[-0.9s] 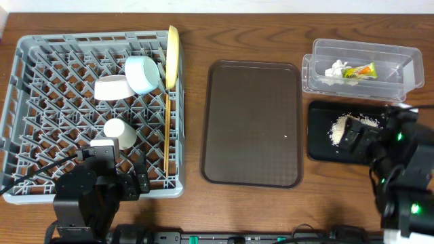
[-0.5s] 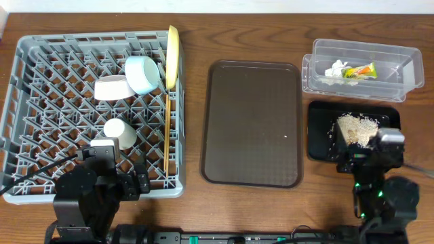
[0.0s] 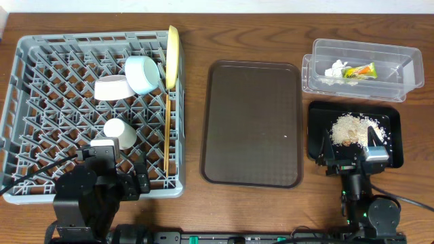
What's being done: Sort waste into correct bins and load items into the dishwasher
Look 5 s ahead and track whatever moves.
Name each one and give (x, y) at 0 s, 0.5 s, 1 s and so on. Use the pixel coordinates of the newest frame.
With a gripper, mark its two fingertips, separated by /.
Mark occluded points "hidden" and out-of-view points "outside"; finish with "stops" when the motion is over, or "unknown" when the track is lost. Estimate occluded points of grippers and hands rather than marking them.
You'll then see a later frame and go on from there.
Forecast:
left gripper: (104, 153)/(143, 152) (104, 153)/(143, 152) (104, 153)/(143, 152) (104, 153)/(144, 152) (106, 153)/(144, 152) (112, 144)/(150, 143) (119, 136)/(156, 135) stops
right gripper: (326, 129)/(370, 126) (315, 138)/(357, 133) (313, 139)/(355, 134) stops

